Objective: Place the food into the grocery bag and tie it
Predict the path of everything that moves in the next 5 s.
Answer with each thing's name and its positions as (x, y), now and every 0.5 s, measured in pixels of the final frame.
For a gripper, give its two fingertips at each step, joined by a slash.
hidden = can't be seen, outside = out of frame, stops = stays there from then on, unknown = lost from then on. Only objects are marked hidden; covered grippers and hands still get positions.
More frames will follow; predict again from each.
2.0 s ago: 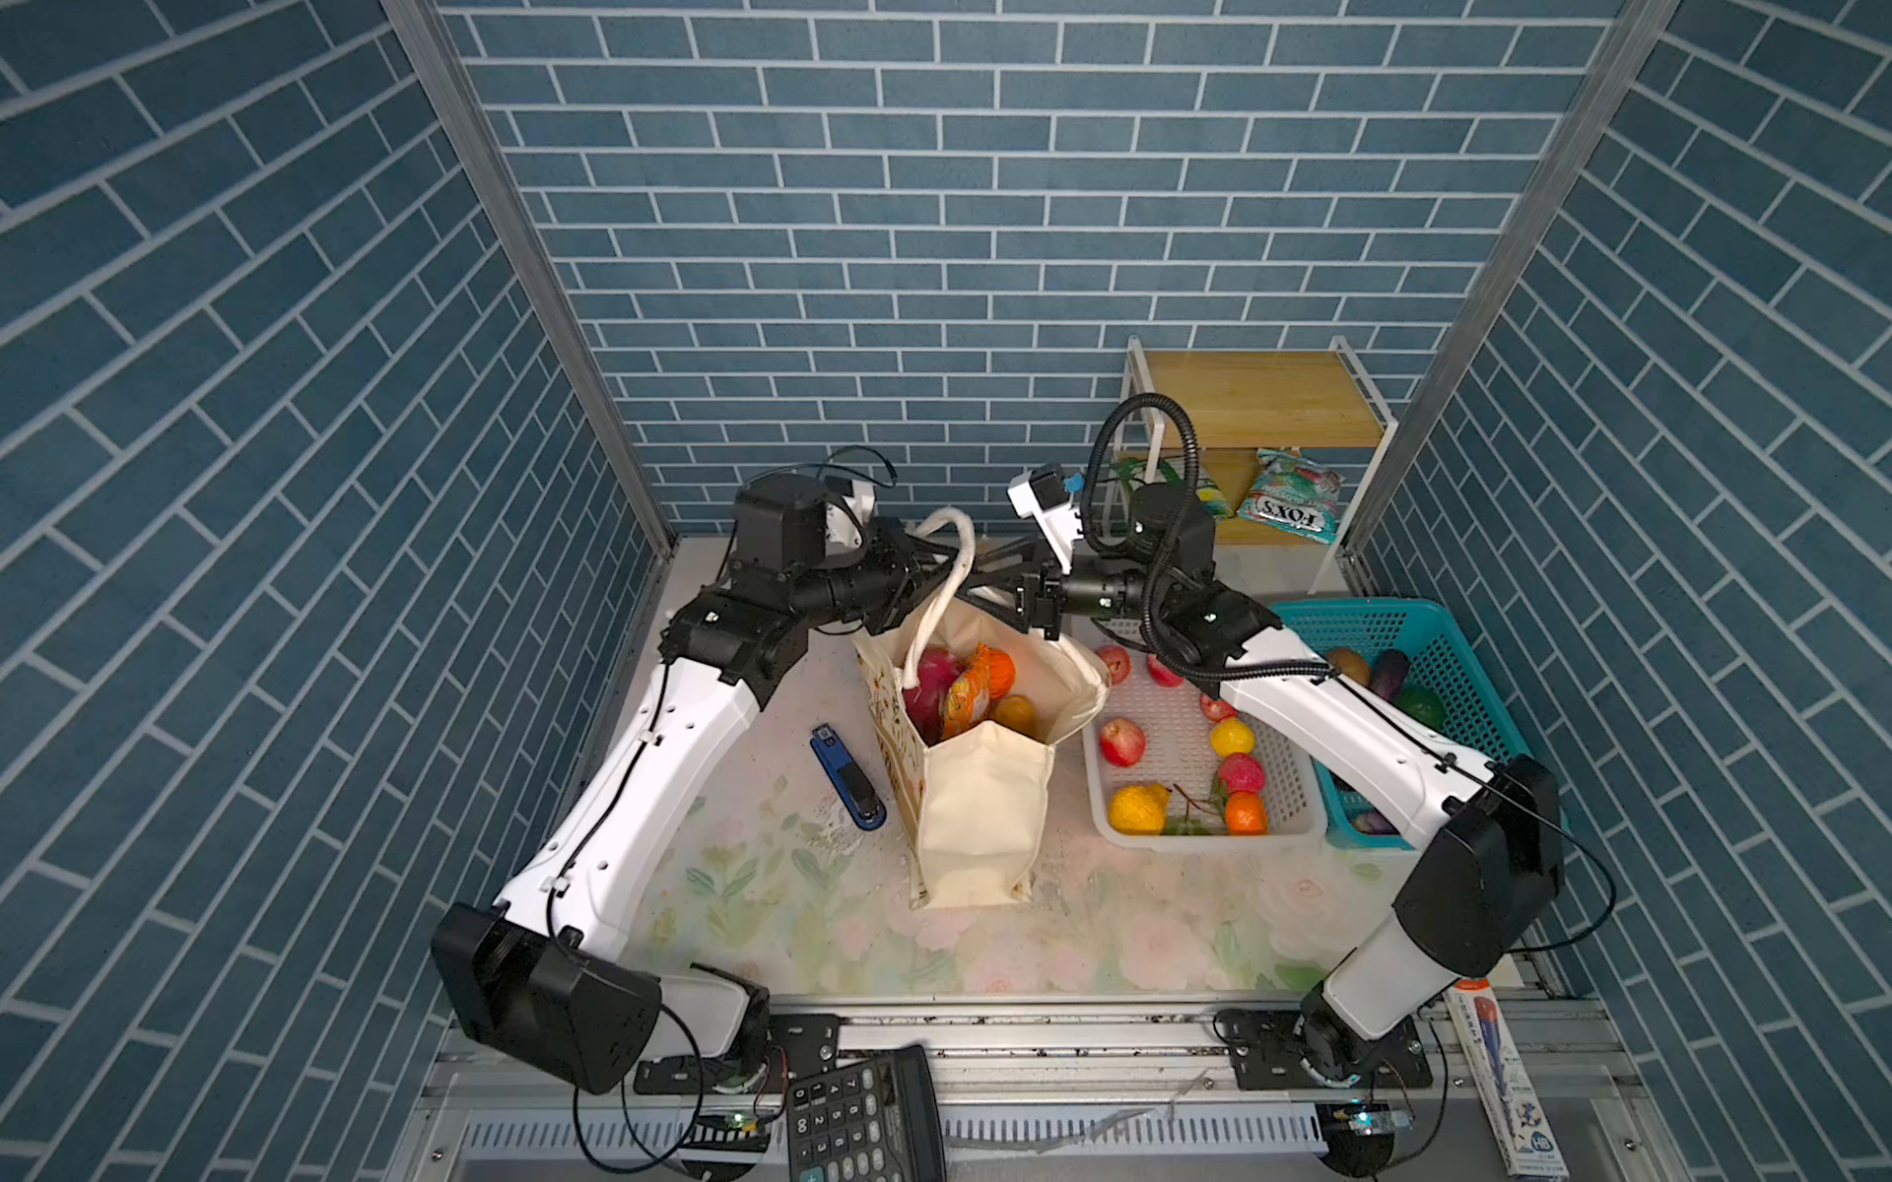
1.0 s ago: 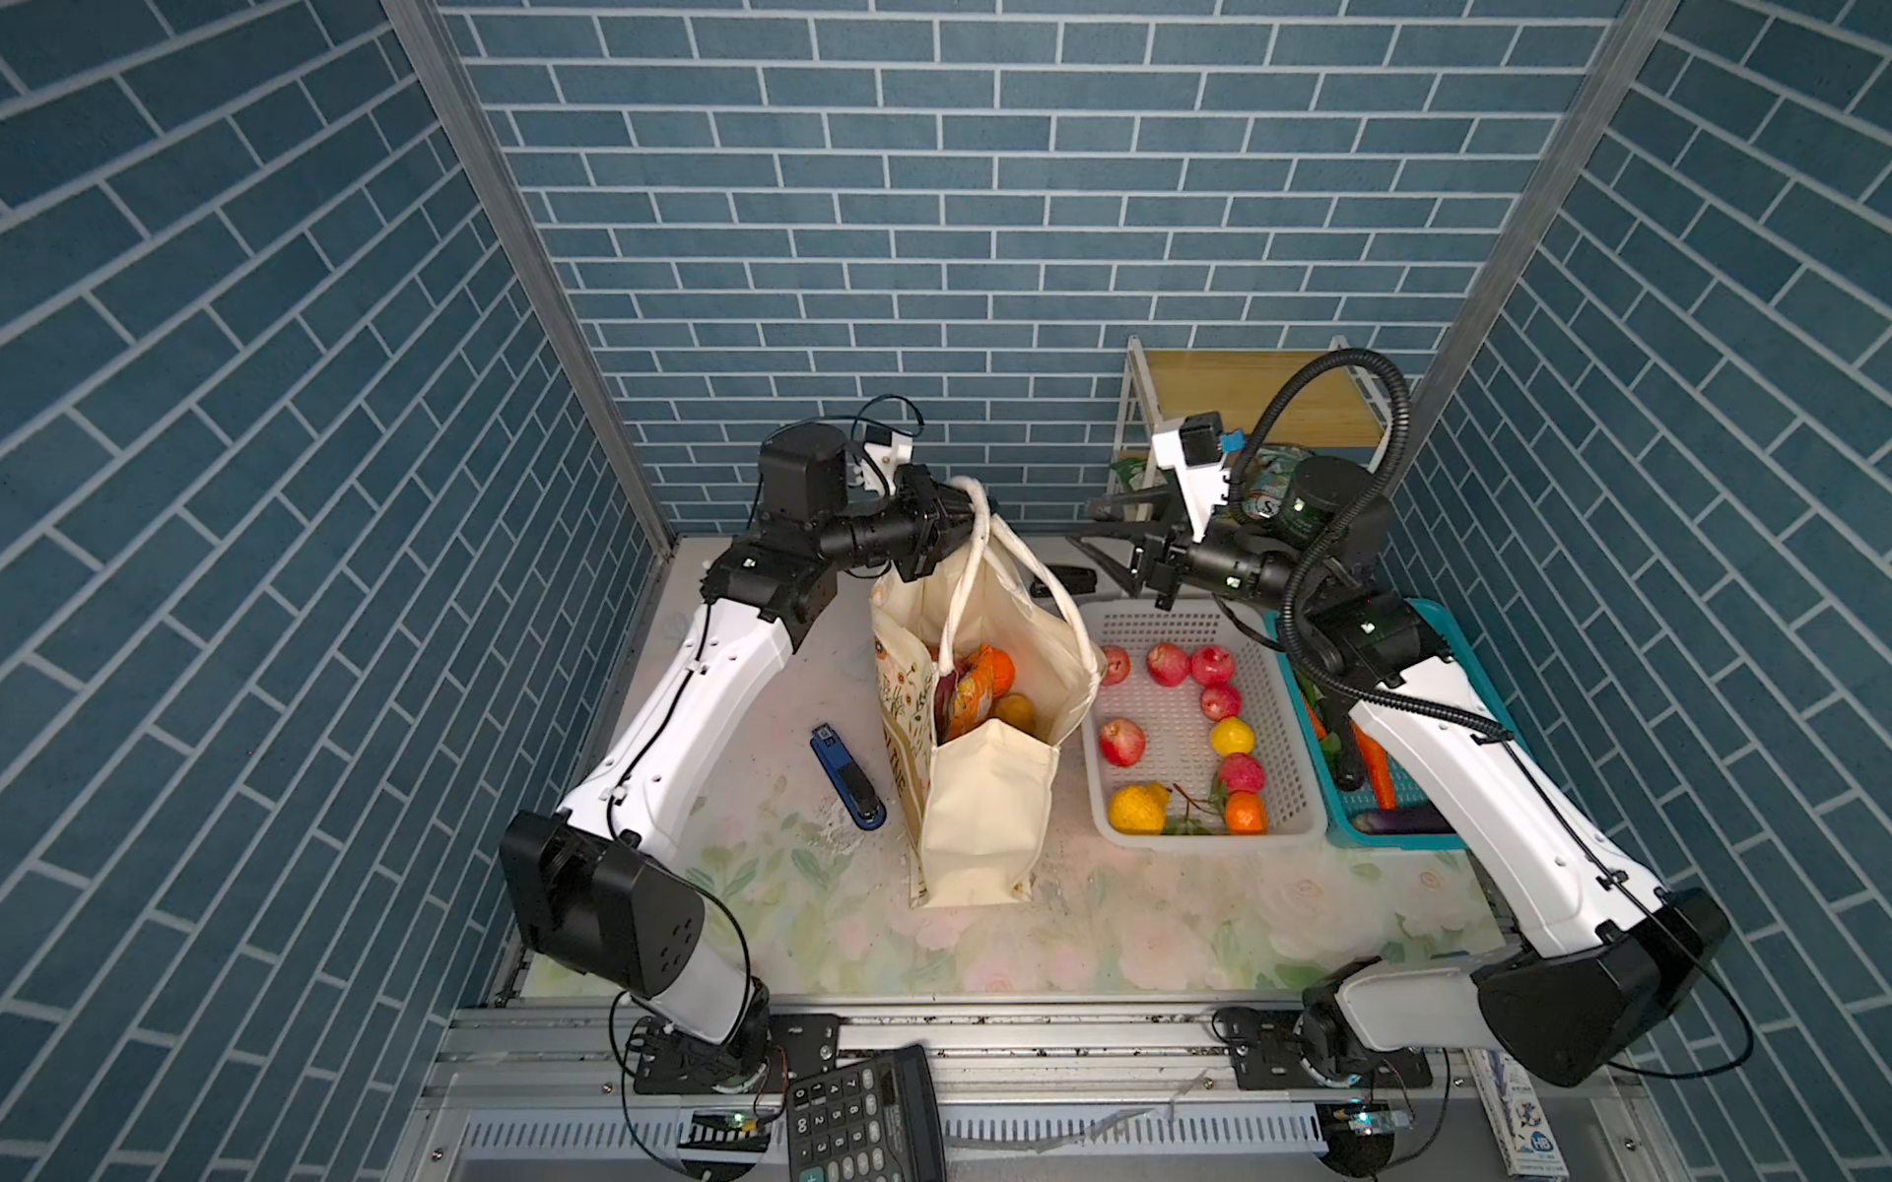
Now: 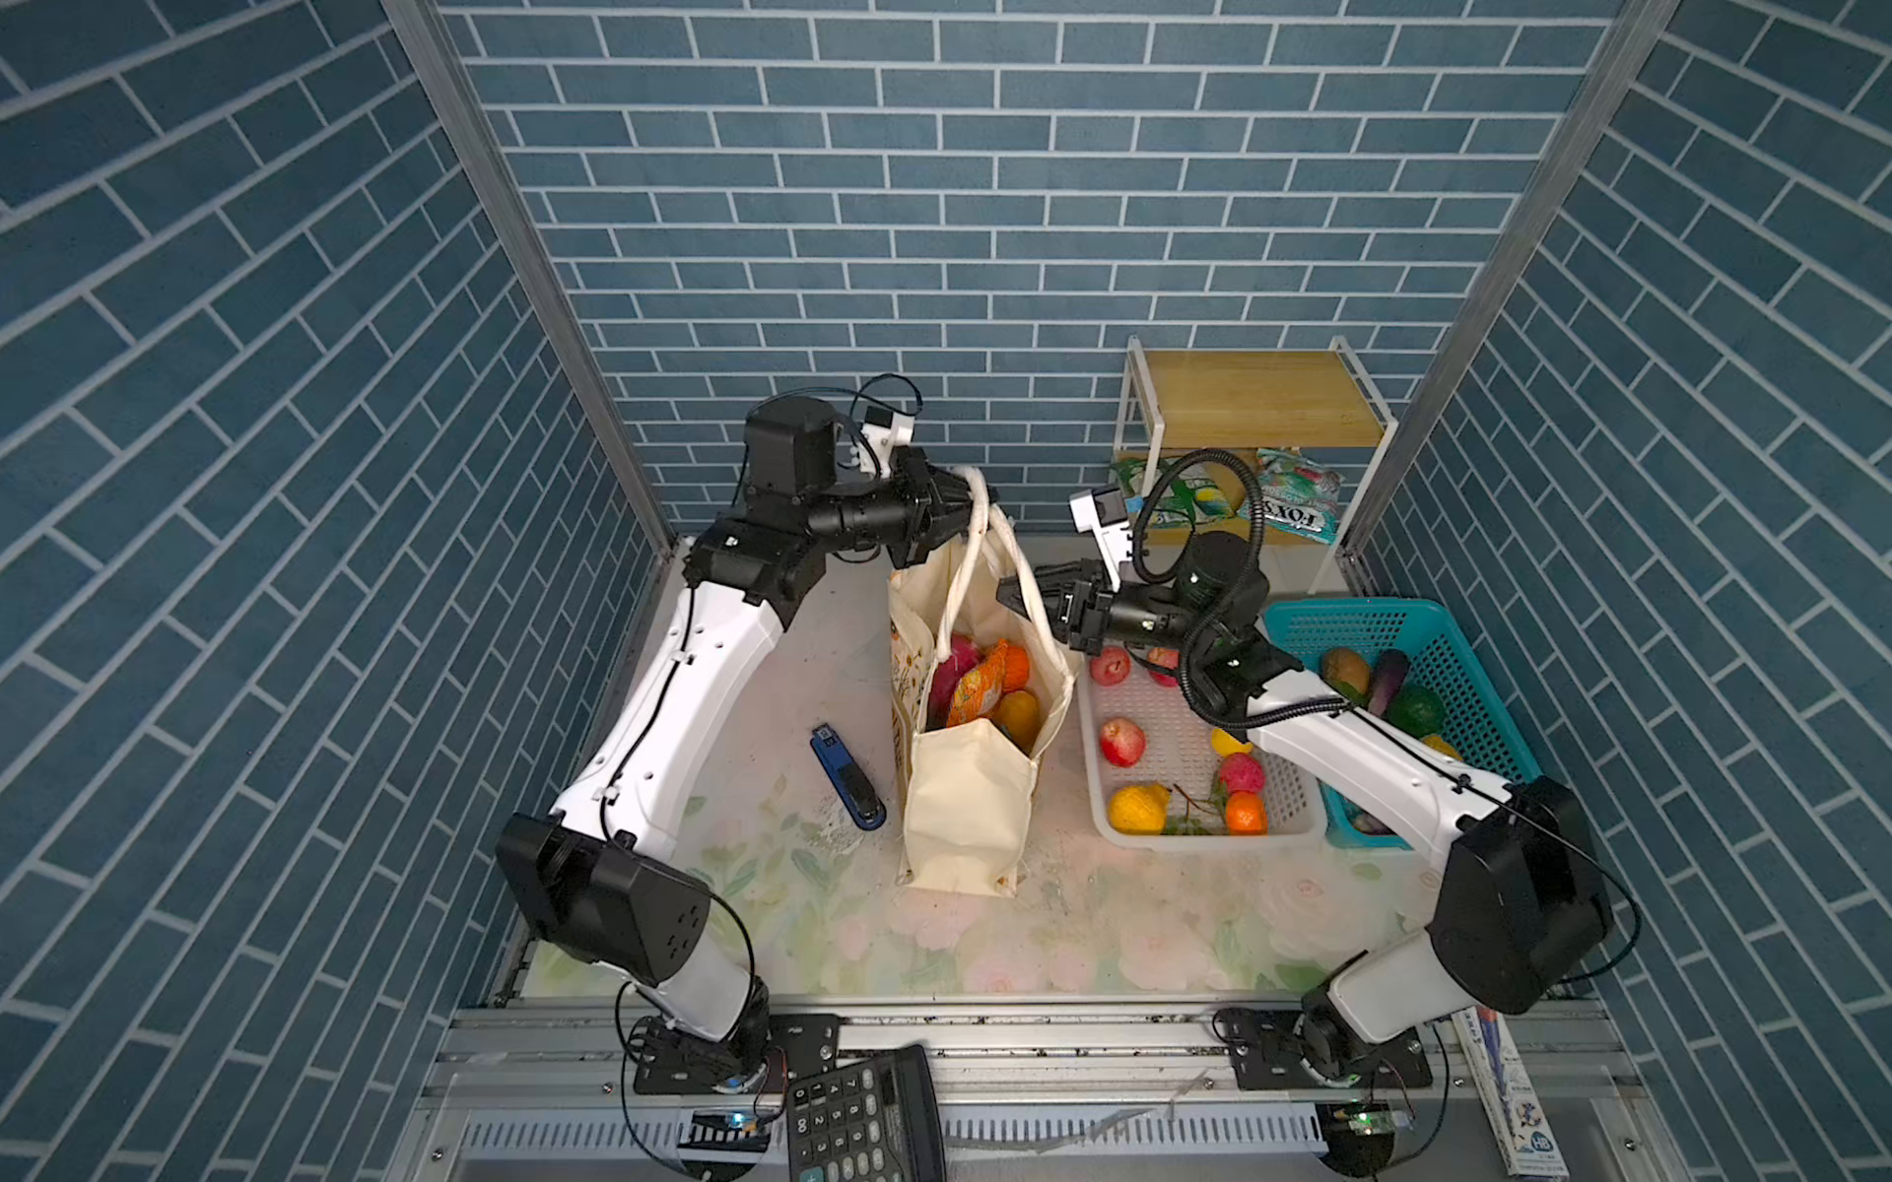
robot's left gripper: (993, 497)/(995, 493) (990, 498)/(991, 495) (974, 510)/(977, 507) (973, 519)/(976, 516) (979, 524)/(982, 521) (984, 522)/(988, 520) (980, 517)/(983, 515) (989, 526)/(992, 524) (981, 526)/(983, 523) (970, 540)/(973, 537) (944, 566)/(947, 564)
robot's right gripper: (997, 594)/(998, 589) (980, 555)/(980, 547) (965, 541)/(965, 531) (967, 549)/(967, 542) (971, 550)/(971, 546) (967, 542)/(967, 543) (963, 542)/(962, 543) (969, 561)/(969, 560) (984, 586)/(985, 585) (994, 593)/(996, 591) (1007, 585)/(1009, 583)

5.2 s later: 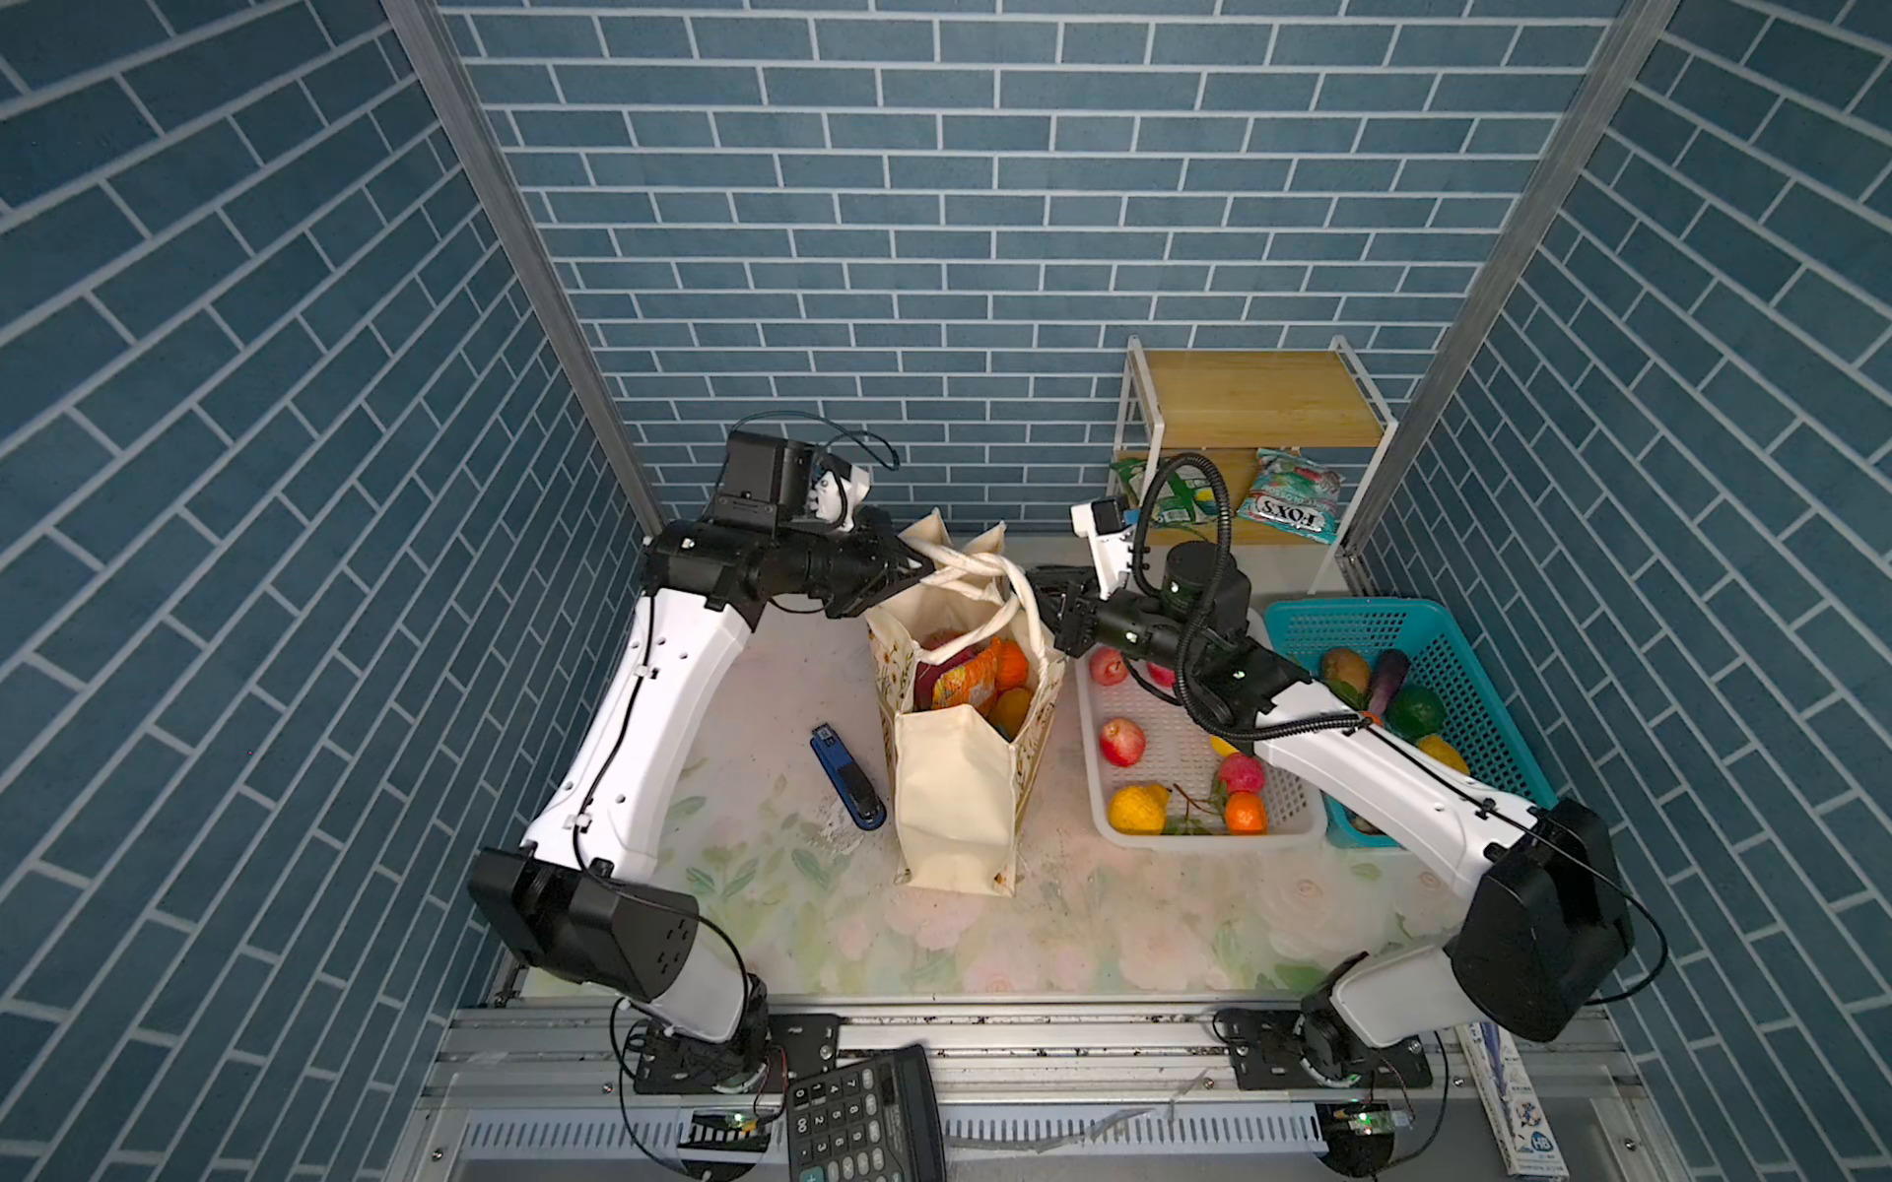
robot's left gripper: (927, 570)/(930, 567) (884, 587)/(888, 585) (845, 601)/(849, 598) (791, 606)/(793, 602) (797, 605)/(798, 601) (801, 601)/(802, 598) (800, 601)/(802, 597) (792, 597)/(794, 594) (794, 593)/(795, 589) (798, 584)/(800, 581) (773, 572)/(780, 555)
robot's right gripper: (1016, 578)/(1019, 577) (1043, 581)/(1047, 580) (1076, 602)/(1080, 601) (1115, 640)/(1120, 639) (1127, 655)/(1131, 654) (1132, 660)/(1136, 659) (1131, 657)/(1136, 656) (1120, 651)/(1125, 650) (1120, 648)/(1124, 647) (1120, 647)/(1124, 645) (1134, 636)/(1144, 633)

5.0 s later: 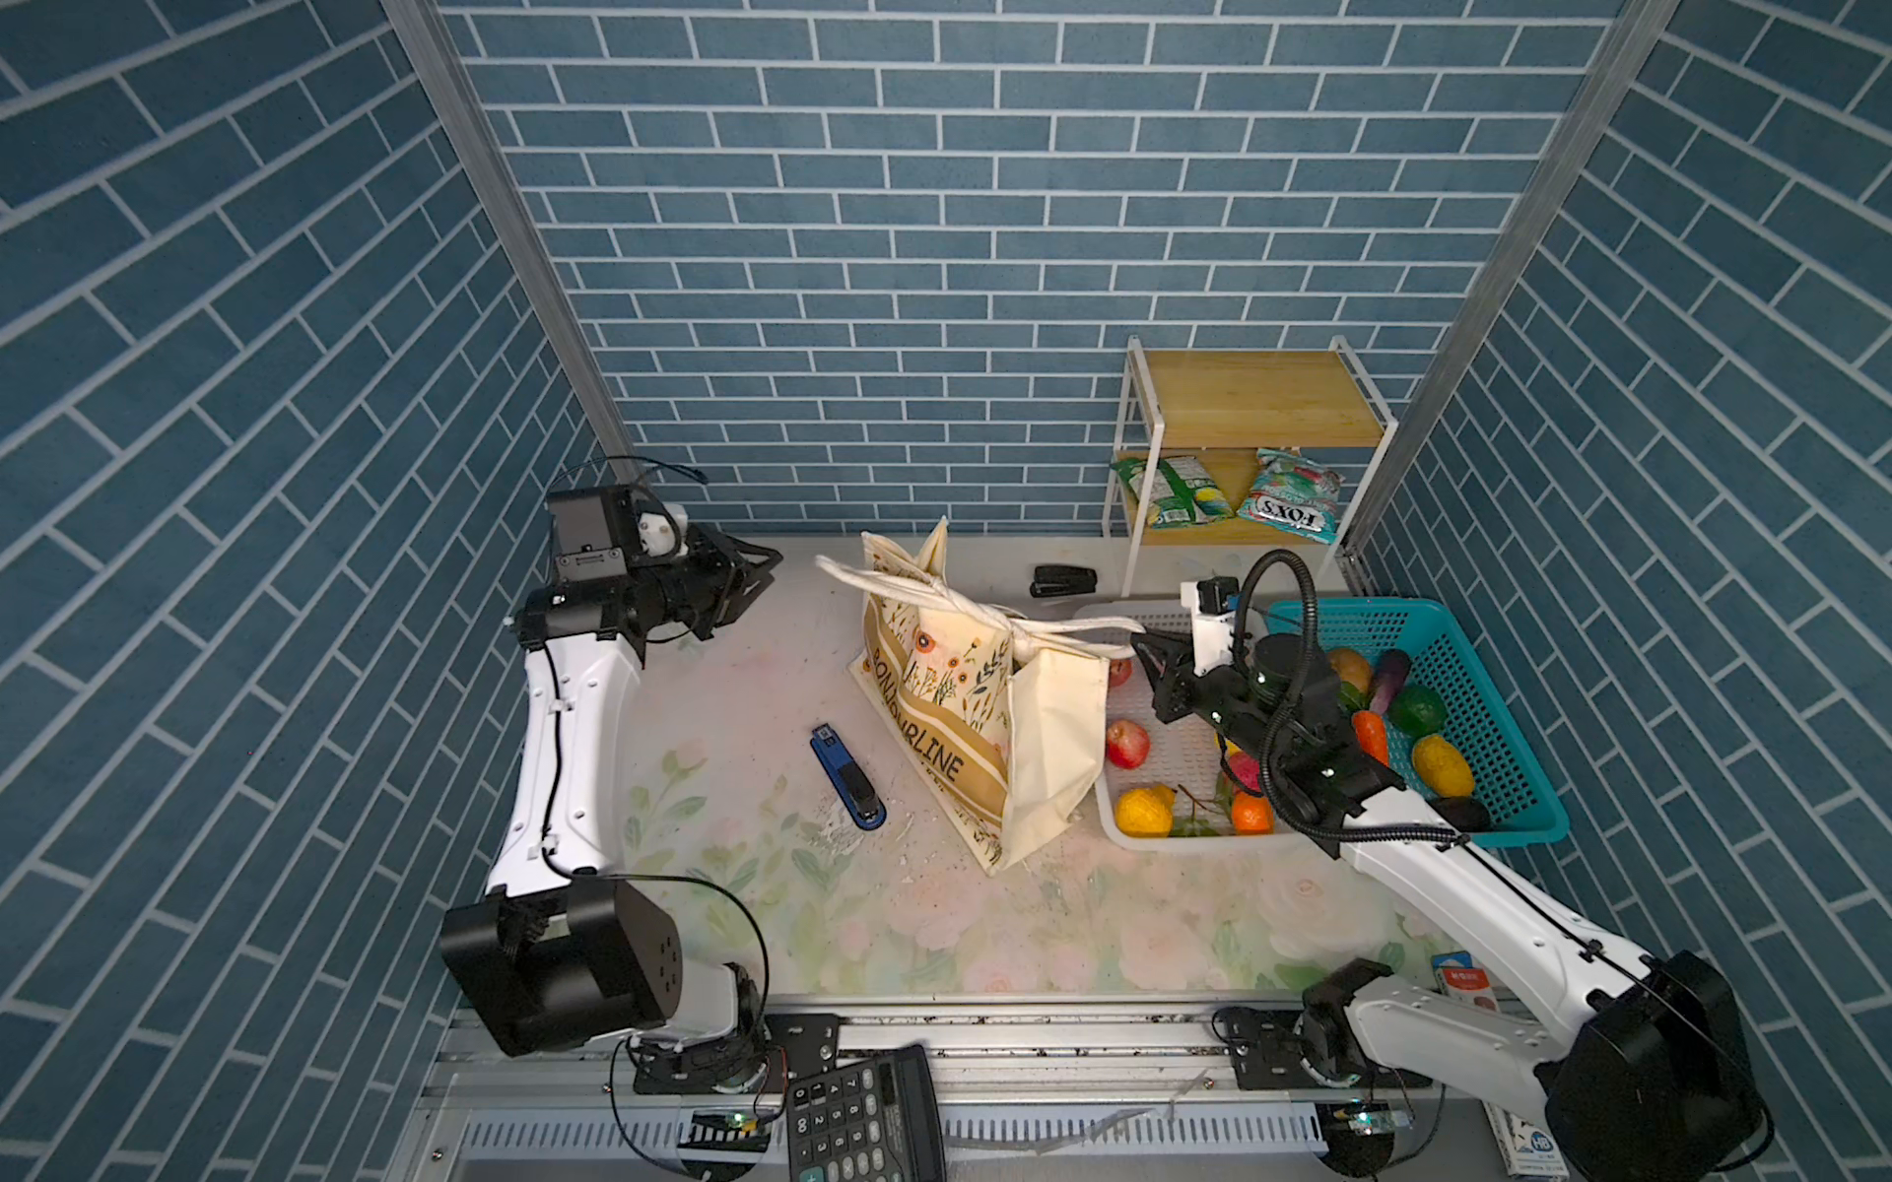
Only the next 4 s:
robot's left gripper: (772, 572)/(780, 554) (753, 570)/(767, 539) (686, 568)/(717, 532) (634, 656)/(681, 610) (607, 707)/(679, 650) (624, 750)/(698, 704) (645, 751)/(718, 715) (730, 700)/(801, 694) (745, 692)/(816, 694)
robot's right gripper: (1134, 636)/(1144, 633) (1115, 639)/(1172, 616) (1155, 633)/(1227, 607) (1245, 645)/(1328, 653) (1273, 676)/(1354, 698) (1291, 700)/(1371, 721) (1289, 680)/(1363, 700) (1278, 665)/(1349, 680) (1277, 665)/(1348, 680)

